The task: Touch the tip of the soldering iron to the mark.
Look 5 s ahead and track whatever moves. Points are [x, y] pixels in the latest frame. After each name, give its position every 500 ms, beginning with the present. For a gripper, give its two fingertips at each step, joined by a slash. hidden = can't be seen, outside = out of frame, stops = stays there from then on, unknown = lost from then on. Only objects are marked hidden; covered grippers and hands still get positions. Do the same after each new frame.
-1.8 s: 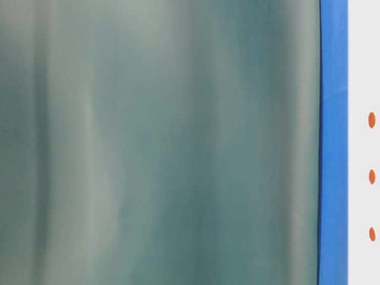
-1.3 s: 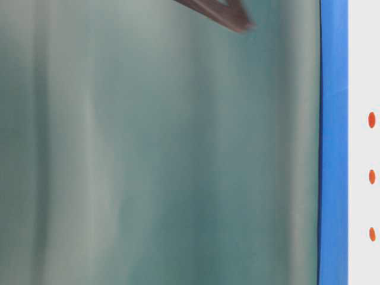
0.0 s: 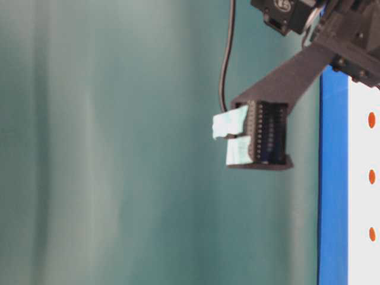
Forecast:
red-handled soldering iron: hidden hidden hidden [379, 122] [355, 120] [301, 121] [273, 119] [267, 115] [271, 96] [272, 92] [283, 97]
black robot gripper: outside outside outside outside [363, 91]/[357, 93] [319, 100]/[315, 101] [287, 103]/[284, 104] [279, 100]/[276, 101] [280, 81]/[277, 81] [282, 76]/[279, 77] [293, 80]/[290, 81]

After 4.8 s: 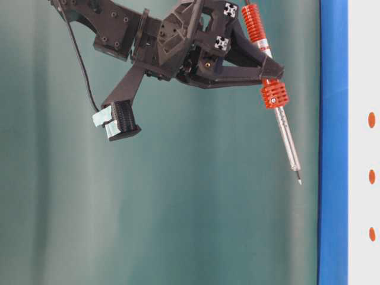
red-handled soldering iron: [273, 89] [299, 109] [324, 128] [340, 140] [342, 139] [343, 139] [344, 139] [344, 138] [344, 138] [328, 131] [299, 118]
black robot gripper: [283, 72]/[280, 74] [309, 92]/[305, 93] [335, 111]/[331, 111] [351, 122]/[348, 123] [353, 122]/[350, 123] [355, 122]/[351, 123] [355, 122]/[352, 122] [356, 121]/[353, 122] [356, 121]/[353, 122] [339, 113]/[336, 114] [310, 100]/[307, 101]

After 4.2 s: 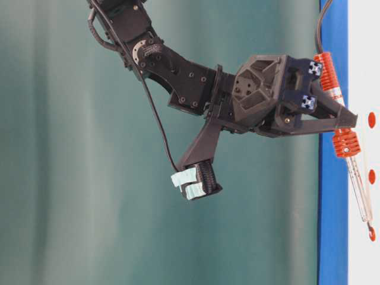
red-handled soldering iron: [344, 138] [316, 125] [288, 112] [266, 97] [269, 73] [300, 74] [330, 76] [343, 77] [343, 77] [345, 77] [340, 77]
black robot gripper: [356, 121]/[353, 122] [327, 108]/[324, 109] [298, 95]/[295, 96] [276, 80]/[273, 81] [279, 55]/[276, 56] [310, 56]/[307, 57] [341, 58]/[338, 59] [354, 58]/[351, 59] [354, 58]/[351, 59] [356, 58]/[352, 59] [351, 59]/[347, 61]

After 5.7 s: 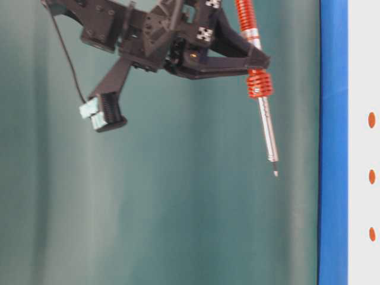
red-handled soldering iron: [258, 79] [259, 60] [258, 20] [290, 17] [329, 21] [341, 23] [342, 23] [342, 23] [342, 23] [297, 21] [243, 22]
black robot gripper: [268, 62]/[265, 64] [269, 43]/[265, 44] [268, 2]/[265, 4] [299, 1]/[296, 2] [339, 4]/[336, 6] [352, 5]/[349, 7] [353, 5]/[350, 7] [354, 5]/[350, 7] [354, 5]/[350, 7] [306, 4]/[302, 5] [254, 4]/[250, 6]

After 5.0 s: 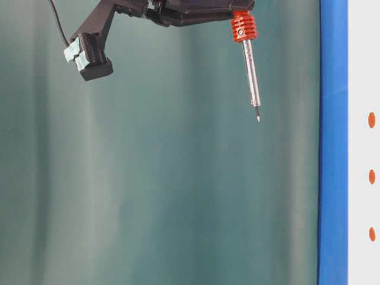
red-handled soldering iron: [243, 22] [249, 12] hidden hidden [321, 104] [320, 196] [365, 228] hidden hidden hidden hidden
black robot gripper: [254, 4]/[250, 6] outside outside outside [349, 71]/[341, 74] [349, 166]/[341, 167] outside outside outside outside outside

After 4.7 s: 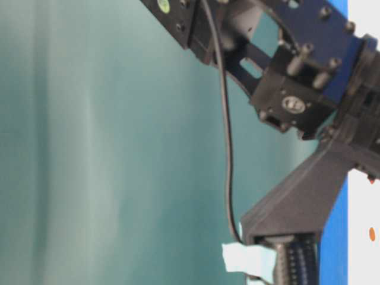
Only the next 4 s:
black robot gripper: outside outside outside [305, 148]/[291, 148] [272, 140]/[261, 140] [208, 82]/[201, 83] outside outside outside

